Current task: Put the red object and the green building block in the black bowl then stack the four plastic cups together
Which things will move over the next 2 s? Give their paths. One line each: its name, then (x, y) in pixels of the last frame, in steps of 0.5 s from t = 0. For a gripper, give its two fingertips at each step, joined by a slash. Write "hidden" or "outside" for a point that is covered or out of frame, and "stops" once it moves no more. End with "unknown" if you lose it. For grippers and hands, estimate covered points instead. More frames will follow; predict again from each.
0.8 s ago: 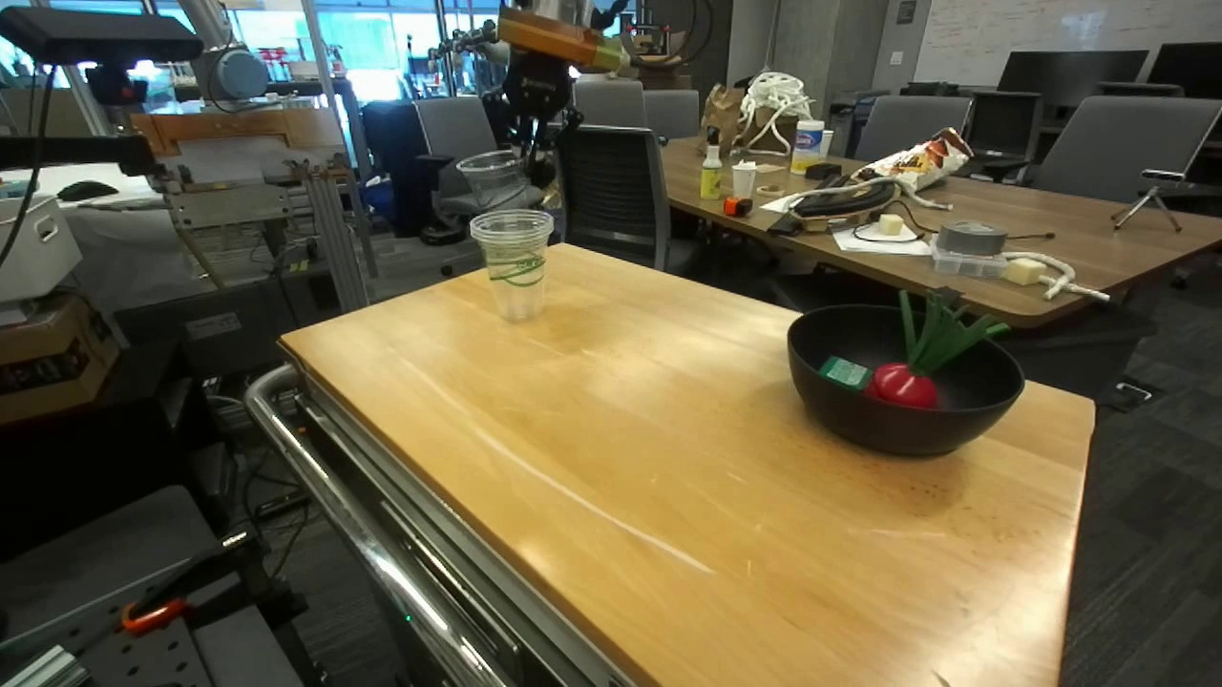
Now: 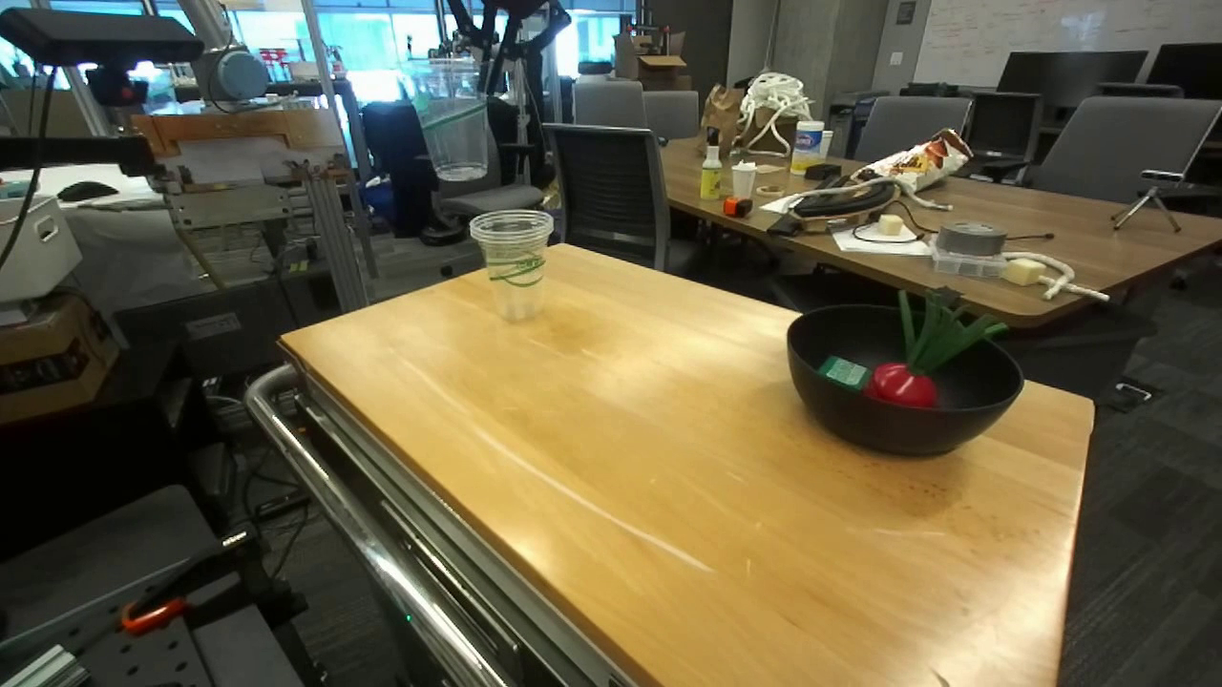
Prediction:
clear plastic cup: (453, 118) (461, 148) (469, 177) (480, 198) (517, 243)
gripper: (489, 96)/(483, 94) (492, 166)/(488, 164) (501, 166)/(496, 165) (514, 182)/(509, 181) (553, 187)/(515, 178)

